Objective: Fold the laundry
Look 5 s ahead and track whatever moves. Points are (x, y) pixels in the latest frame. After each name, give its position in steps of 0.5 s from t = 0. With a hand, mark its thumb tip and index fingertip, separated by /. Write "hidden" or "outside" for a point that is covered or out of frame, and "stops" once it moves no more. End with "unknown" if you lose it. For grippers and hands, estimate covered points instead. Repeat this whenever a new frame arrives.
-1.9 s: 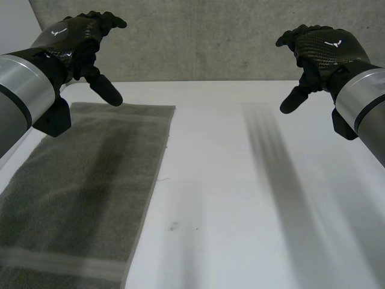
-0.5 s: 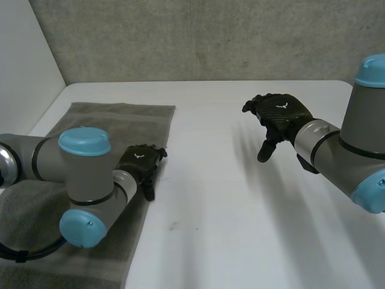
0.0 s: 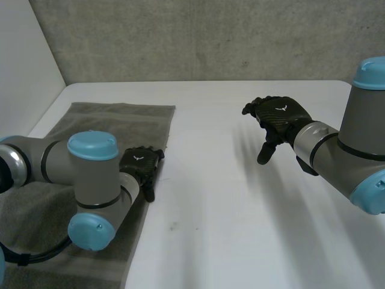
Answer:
gray towel: (81, 200) (81, 200) (79, 200) (70, 188) (70, 188) (75, 188) (102, 186) (143, 181) (171, 172) (180, 155) (188, 141)
left robot hand: (150, 200)/(163, 157) (147, 198)/(154, 163) (135, 175)/(140, 161) (105, 149)/(109, 133) (114, 130)/(120, 111) (123, 127)/(131, 109) (133, 128)/(143, 111) (143, 125)/(153, 107) (148, 133)/(160, 111) (145, 156)/(160, 129) (143, 174)/(160, 144)
right robot hand: (260, 162)/(243, 113) (260, 163)/(243, 114) (260, 164)/(242, 114) (260, 161)/(243, 112) (195, 170)/(180, 119) (170, 155)/(161, 125) (187, 134)/(181, 118) (216, 119)/(206, 102) (239, 115)/(227, 97) (254, 127)/(242, 108) (267, 137)/(254, 118)

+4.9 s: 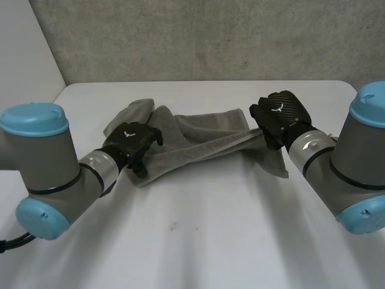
gray towel: (188, 141) (188, 141) (189, 141) (189, 141) (183, 156) (181, 149) (185, 111) (191, 143) (192, 159) stops
left robot hand: (143, 175)/(161, 144) (144, 172)/(157, 147) (145, 169)/(154, 150) (146, 167)/(151, 153) (115, 159)/(126, 147) (101, 145)/(114, 134) (111, 121)/(123, 111) (126, 164)/(139, 148) (116, 200)/(132, 156) (112, 201)/(115, 157) (100, 194)/(100, 163)
right robot hand: (266, 137)/(254, 117) (267, 139)/(255, 120) (268, 141)/(257, 122) (269, 144)/(258, 125) (282, 138)/(269, 121) (292, 128)/(277, 111) (295, 111)/(282, 91) (293, 152)/(277, 130) (291, 180)/(277, 146) (280, 201)/(265, 164) (277, 207)/(261, 169)

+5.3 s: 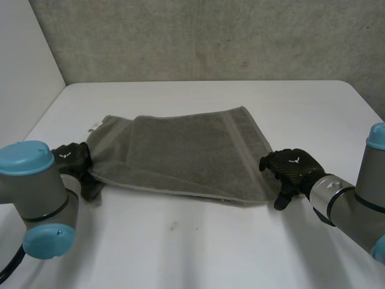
gray towel: (188, 158) (187, 157) (181, 153) (179, 150) (196, 149) (205, 138) (202, 138) (199, 137) (198, 145) (199, 157) (201, 166)
left robot hand: (91, 190)/(90, 167) (85, 133)/(96, 117) (85, 122)/(97, 104) (84, 130)/(95, 113) (95, 147)/(106, 133) (103, 125)/(113, 110) (96, 138)/(104, 122) (88, 151)/(95, 134) (78, 148)/(86, 130) (67, 134)/(77, 116) (63, 135)/(74, 117)
right robot hand: (277, 208)/(261, 169) (267, 202)/(254, 153) (241, 211)/(230, 174) (264, 174)/(254, 155) (307, 127)/(294, 109) (304, 109)/(295, 92) (298, 137)/(295, 114) (292, 165)/(295, 136) (304, 161)/(304, 134) (328, 136)/(317, 116) (344, 129)/(326, 112)

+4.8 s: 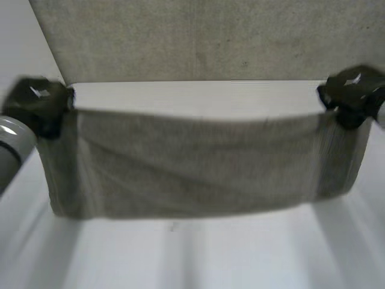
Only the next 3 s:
gray towel: (200, 164) (202, 169) (204, 174) (206, 179) (200, 169) (196, 163) (196, 163)
left robot hand: (60, 125)/(71, 107) (67, 151)/(79, 133) (74, 176)/(88, 158) (82, 201)/(96, 184) (93, 169)/(106, 140) (100, 154)/(113, 114) (102, 166)/(115, 113)
right robot hand: (342, 121)/(325, 105) (346, 140)/(327, 123) (351, 160)/(328, 142) (356, 179)/(329, 161) (311, 150)/(292, 123) (293, 143)/(279, 112) (312, 169)/(300, 140)

